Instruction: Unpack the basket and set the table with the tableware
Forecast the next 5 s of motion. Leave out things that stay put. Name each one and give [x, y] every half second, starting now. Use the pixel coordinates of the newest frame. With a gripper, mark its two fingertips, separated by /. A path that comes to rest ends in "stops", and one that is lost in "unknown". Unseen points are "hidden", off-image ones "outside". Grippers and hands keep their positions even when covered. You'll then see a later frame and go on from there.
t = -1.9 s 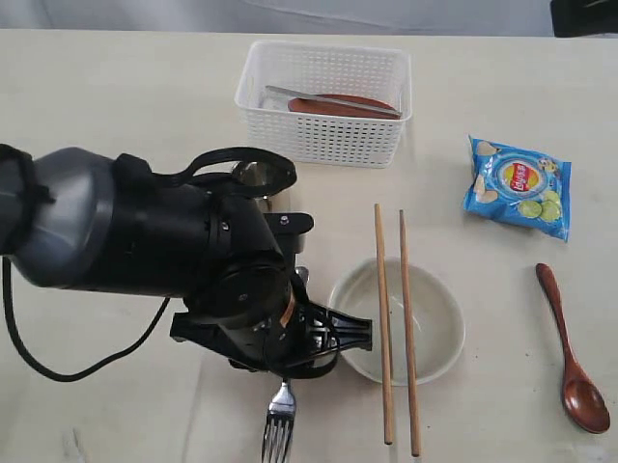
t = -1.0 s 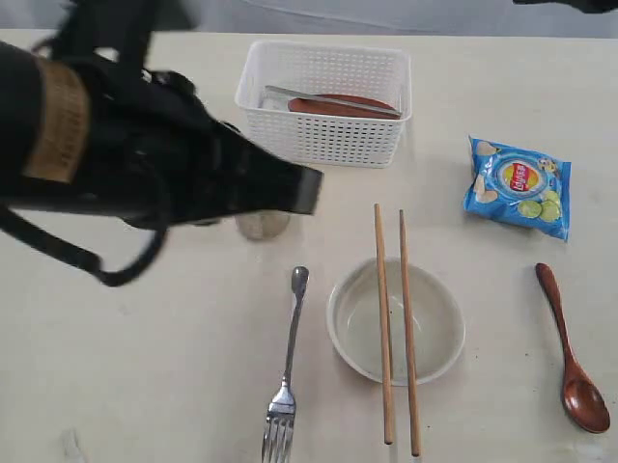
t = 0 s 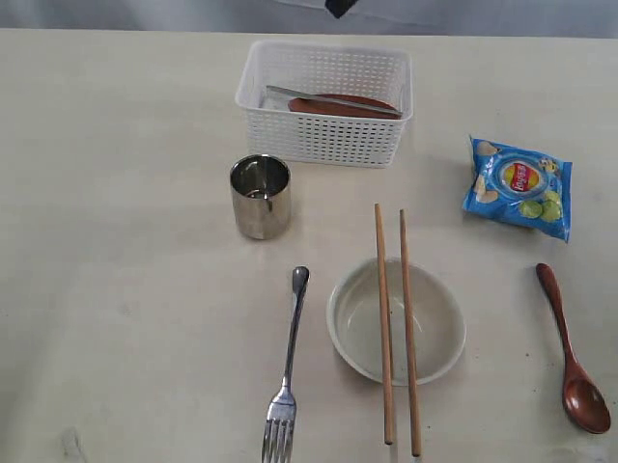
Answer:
robot's right gripper: [330, 18]/outside [348, 84]/[365, 63] [348, 116]/[362, 95] [343, 115]/[356, 95] [350, 107]/[352, 104] [349, 107]/[351, 104] [338, 118]/[348, 102] [349, 105]/[350, 103] [342, 83]/[343, 83] [352, 111]/[364, 91] [366, 114]/[375, 96]

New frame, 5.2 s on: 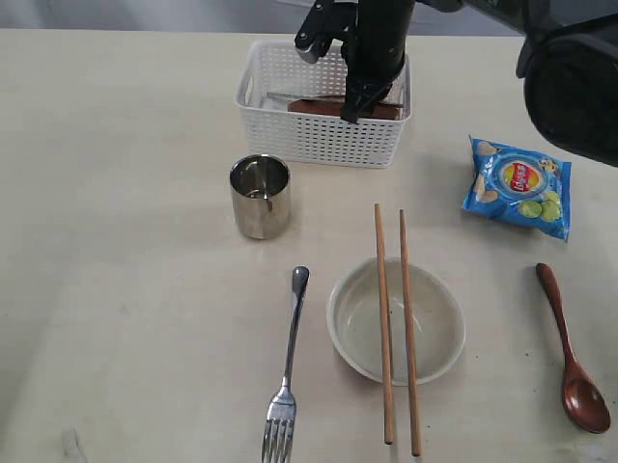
steel table knife: [335, 100] [334, 95] [324, 82] [323, 58] [344, 42] [295, 47] [294, 49] stops
robot's left gripper: outside outside outside outside outside outside outside [188, 25]/[185, 83] [246, 27]/[244, 68] [254, 36]/[251, 91] [259, 51]/[256, 102]
robot's right gripper: [368, 109]/[372, 101] [363, 104]/[365, 100] [349, 87]/[351, 84] [347, 62]/[350, 59] [372, 47]/[376, 43] [333, 52]/[336, 47] stops

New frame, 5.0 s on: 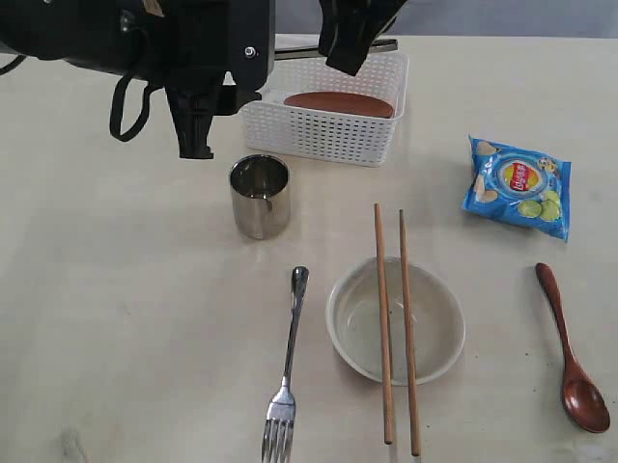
steel table knife: [293, 53] [293, 54] [293, 57] [293, 60] [287, 60] [278, 56] [269, 53] [218, 98] [156, 156] [106, 218] [104, 302]
robot's left gripper: [259, 51]/[256, 102] [260, 47]/[259, 90] [259, 68]/[259, 73] [259, 80]/[259, 83] [259, 81]/[259, 84] [257, 90]/[257, 91] [245, 76]/[245, 77] [212, 50]/[212, 51] [164, 182]/[165, 182] [118, 262]/[118, 262] [126, 336]/[126, 336]
robot's right gripper: [330, 54]/[332, 48] [330, 54]/[332, 48] [330, 54]/[331, 48] [332, 58]/[333, 52] [332, 58]/[333, 52] [325, 75]/[340, 30] outside outside outside outside outside

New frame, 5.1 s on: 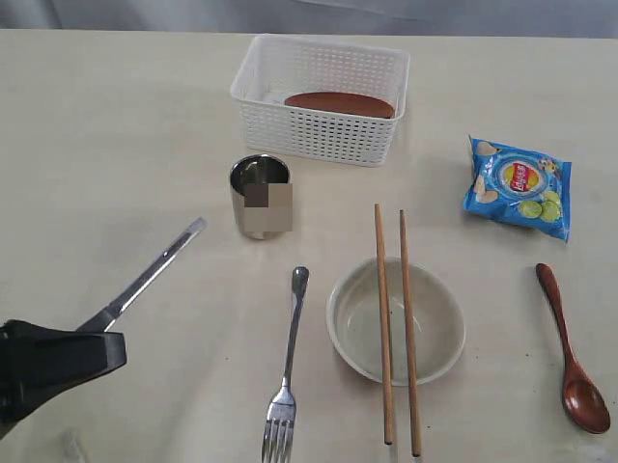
steel table knife: [103, 319] [96, 339] [99, 328] [103, 318] [99, 314] [99, 314] [96, 318] [112, 309] [153, 287] [171, 291] [191, 315]
robot's left gripper: [127, 349]/[127, 349] [124, 365]/[124, 364] [129, 347]/[129, 347] [132, 336]/[132, 336] [132, 337]/[133, 337] [132, 338]/[132, 337] [132, 338]/[132, 337] [132, 354]/[147, 348] [145, 364]/[145, 364] [143, 373]/[156, 383] [136, 281]/[148, 286]
robot's right gripper: outside [520, 132]/[562, 116] [368, 172]/[408, 174] [245, 229]/[295, 242] [157, 264]/[217, 303] [124, 230]/[184, 272] [92, 245]/[125, 268] [99, 257]/[112, 264] [138, 232]/[152, 238] [157, 227]/[170, 234] [168, 276]/[182, 279]

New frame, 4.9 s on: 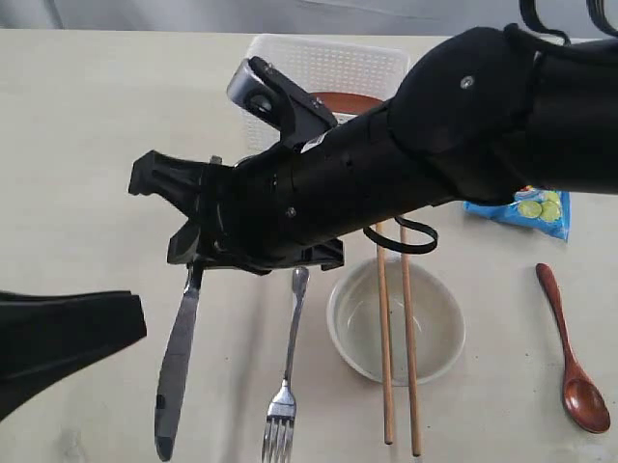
steel table knife: [188, 309] [201, 340] [211, 363] [208, 377] [208, 360] [227, 364] [238, 360] [244, 357] [247, 355] [250, 353] [252, 357]
robot's left gripper: [140, 304]/[152, 312] [104, 242]/[112, 245] [26, 191]/[26, 191] [16, 178]/[16, 178] [16, 178]/[16, 178] [16, 178]/[16, 178] [18, 181]/[18, 181] [19, 182]/[19, 182] [21, 185]/[21, 185] stops
robot's right gripper: [168, 256]/[182, 261] [180, 289]/[194, 291] [195, 314]/[209, 315] [199, 341]/[212, 342] [198, 316]/[211, 317] [223, 323]/[235, 323] [239, 319]/[251, 320] [238, 317]/[250, 318] [246, 305]/[258, 307] [248, 309]/[260, 310] [252, 317]/[263, 318]

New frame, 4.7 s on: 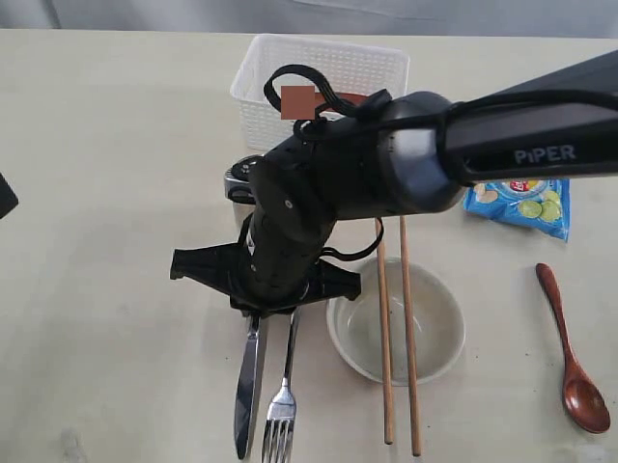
robot's left gripper: [21, 185]/[21, 185] [24, 189]/[24, 189] [24, 189]/[24, 189] [24, 189]/[24, 189] [24, 189]/[24, 189] [23, 187]/[23, 187] [24, 185]/[24, 185] [210, 60]/[210, 60] [280, 19]/[317, 10] [288, 66]/[331, 56] [283, 82]/[325, 75]
robot's right gripper: [249, 309]/[260, 310] [252, 317]/[263, 319] [252, 317]/[263, 319] [242, 318]/[274, 322] [230, 300]/[263, 305] [318, 160]/[318, 160] outside [449, 40]/[449, 40] [527, 71]/[528, 71] stops

